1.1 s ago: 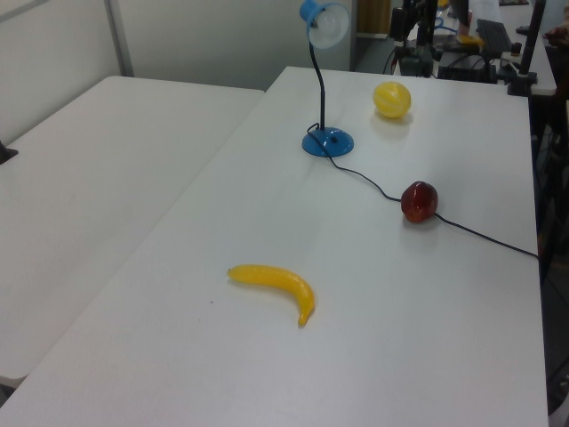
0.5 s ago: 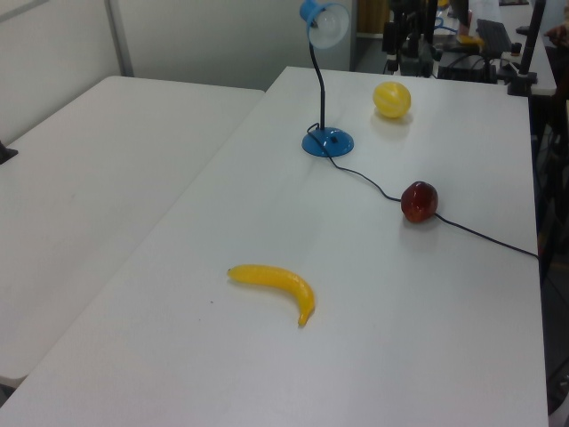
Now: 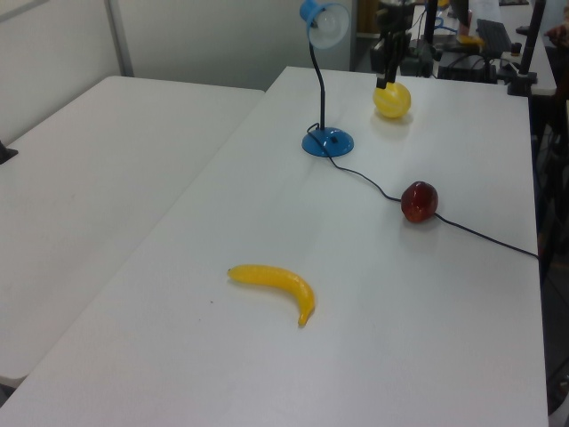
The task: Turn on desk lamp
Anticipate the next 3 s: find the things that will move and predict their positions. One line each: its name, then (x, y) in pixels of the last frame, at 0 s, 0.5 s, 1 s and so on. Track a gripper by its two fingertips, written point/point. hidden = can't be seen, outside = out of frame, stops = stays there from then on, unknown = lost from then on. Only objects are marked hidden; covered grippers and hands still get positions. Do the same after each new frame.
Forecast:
gripper: (389, 83)/(380, 88) (358, 101)/(358, 102) (341, 113)/(341, 113) (332, 131)/(332, 131) (336, 134)/(335, 134) (334, 134)/(334, 134) (335, 118)/(335, 118)

